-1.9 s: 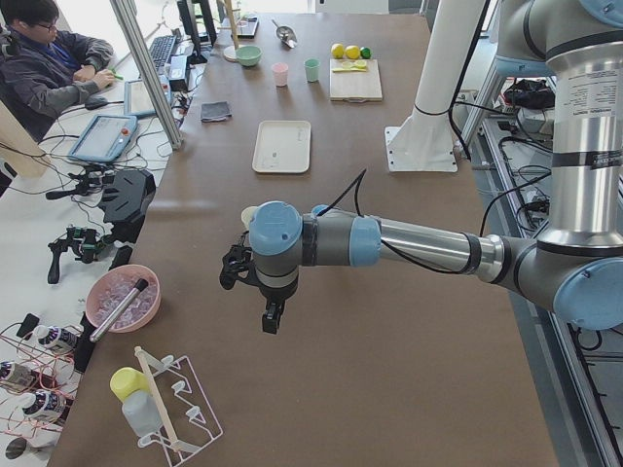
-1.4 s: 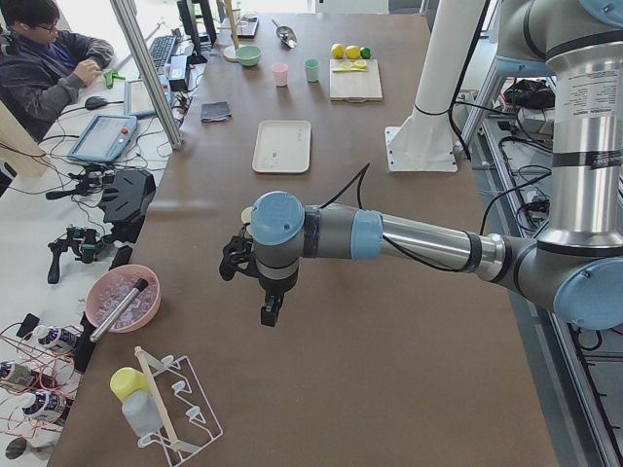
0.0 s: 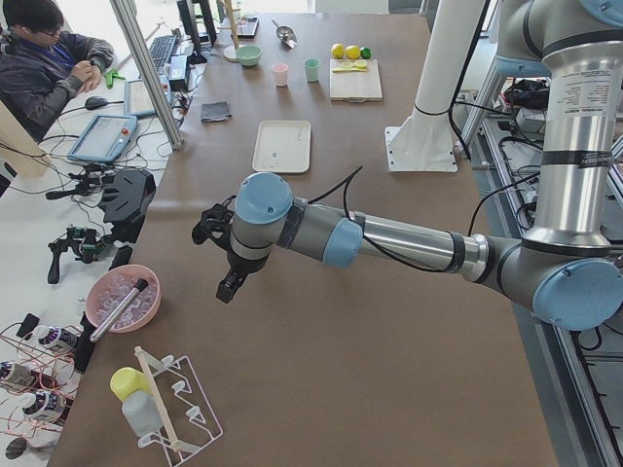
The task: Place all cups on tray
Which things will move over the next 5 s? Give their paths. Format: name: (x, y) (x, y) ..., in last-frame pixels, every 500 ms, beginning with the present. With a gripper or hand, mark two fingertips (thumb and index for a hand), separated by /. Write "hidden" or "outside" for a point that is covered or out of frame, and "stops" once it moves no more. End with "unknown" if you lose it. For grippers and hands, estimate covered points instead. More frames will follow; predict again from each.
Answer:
pale yellow cup: hidden hidden (254, 221) (254, 221) (254, 221) (254, 220) (256, 213) (259, 191) (262, 168) (264, 152) hidden
human hand on the right: (92, 70)/(90, 81) (92, 70)/(90, 81) (91, 70)/(89, 82) (91, 70)/(88, 82) (90, 70)/(87, 82) (84, 55)/(80, 64) (71, 23)/(66, 26) (65, 23)/(60, 23) (59, 23)/(55, 20) (55, 23)/(51, 17) (55, 22)/(50, 16)
robot's left gripper: (228, 296)/(250, 266) (221, 279)/(242, 250) (234, 249)/(246, 221) (231, 241)/(239, 215) (239, 238)/(247, 215) (246, 235)/(252, 218) (251, 225)/(251, 224) (246, 192)/(246, 191) (256, 165)/(256, 164) (263, 159)/(263, 157) (254, 161)/(258, 143)
robot's right gripper: (310, 1)/outside (298, 2)/outside (288, 25)/(289, 18) (288, 44)/(289, 36) (288, 46)/(289, 37) (288, 46)/(290, 37) (288, 46)/(290, 38) (289, 46)/(290, 38) (289, 47)/(291, 38) stops

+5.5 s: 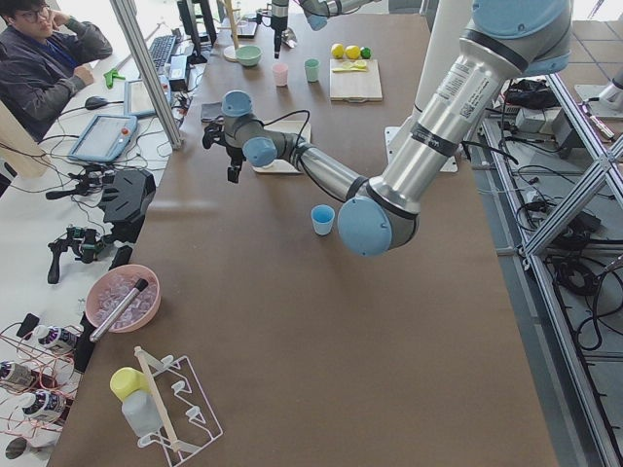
pink cup: (280, 74) (280, 74) (279, 75) (278, 79) (276, 94) (274, 109) (273, 120) stops
human hand on the left: (86, 67)/(93, 74) (86, 67)/(93, 74) (86, 67)/(93, 74) (86, 67)/(93, 74) (86, 67)/(93, 74) (86, 67)/(93, 74) (86, 67)/(93, 74) (85, 67)/(92, 74) (79, 64)/(87, 72) (74, 62)/(81, 71) (79, 61)/(84, 69)
human hand on the right: (56, 21)/(50, 15) (56, 21)/(50, 15) (56, 21)/(50, 15) (56, 21)/(50, 15) (56, 21)/(50, 15) (56, 21)/(50, 15) (56, 21)/(50, 15) (57, 23)/(52, 18) (66, 35)/(65, 37) (75, 47)/(78, 57) (82, 65)/(79, 77)
robot's left gripper: (235, 183)/(243, 163) (229, 200)/(240, 180) (229, 201)/(239, 180) (229, 202)/(240, 181) (230, 201)/(240, 181) (230, 201)/(241, 180) (231, 201)/(242, 180) (258, 210)/(265, 188) (297, 227)/(303, 205) (312, 235)/(318, 213) (316, 237)/(321, 218)
robot's right gripper: (277, 61)/(278, 52) (279, 69)/(278, 59) (282, 73)/(281, 68) (276, 73)/(276, 73) (273, 97)/(273, 97) (274, 114)/(274, 114) (266, 112)/(271, 105) (257, 93)/(263, 84) (260, 70)/(265, 61) (266, 54)/(268, 45) (267, 52)/(269, 43)

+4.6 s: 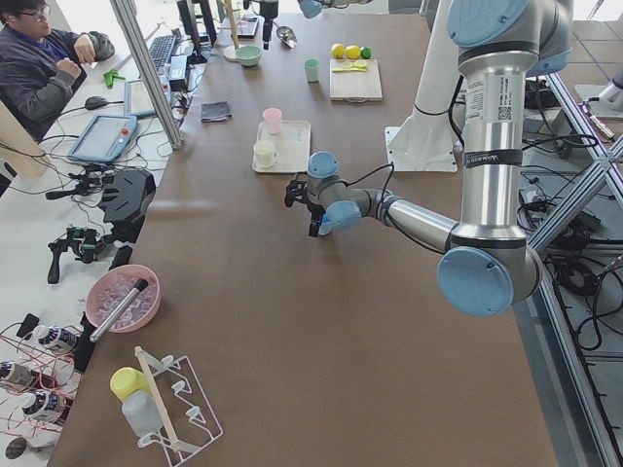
blue cup: (322, 220) (322, 220) (313, 190) (303, 157) (294, 151) (292, 152) hidden hidden hidden hidden hidden
human hand on the right: (78, 51)/(82, 62) (84, 70)/(78, 84) stops
robot's left gripper: (314, 236)/(320, 214) (316, 234)/(320, 220) (312, 203)/(312, 202) (298, 163)/(299, 163) (287, 155)/(287, 154) (289, 158)/(290, 155) (267, 161)/(273, 142) (234, 183)/(244, 163) (230, 194)/(241, 174) stops
robot's right gripper: (266, 53)/(269, 44) (267, 52)/(270, 43) (278, 47)/(279, 38) (294, 42)/(293, 32) (299, 43)/(298, 33) (301, 43)/(299, 34) (301, 44)/(300, 35) (305, 53)/(304, 44) (311, 64)/(309, 55) (312, 69)/(311, 63) (305, 72)/(305, 72)

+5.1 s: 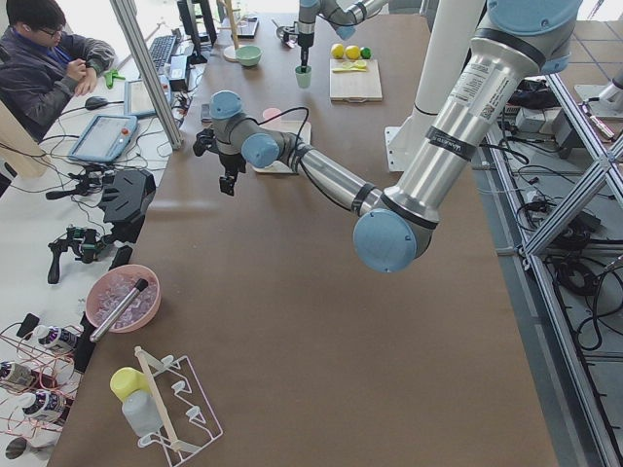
green cup: (304, 77) (299, 99) (296, 116) (295, 124) stops
robot's left gripper: (231, 195)/(242, 174) (231, 195)/(243, 174) (232, 197)/(243, 176) (234, 199)/(244, 178) (236, 212)/(246, 190) (232, 253)/(246, 228) (229, 316)/(249, 285) (261, 359)/(276, 323) (268, 365)/(282, 329) (271, 356)/(280, 319) (274, 349)/(281, 312)
robot's right gripper: (304, 74)/(304, 74) (298, 97)/(298, 97) (296, 115)/(296, 115) (288, 115)/(292, 106) (279, 87)/(283, 77) (288, 41)/(288, 32) (309, 7)/outside (322, 3)/outside (318, 8)/outside stops

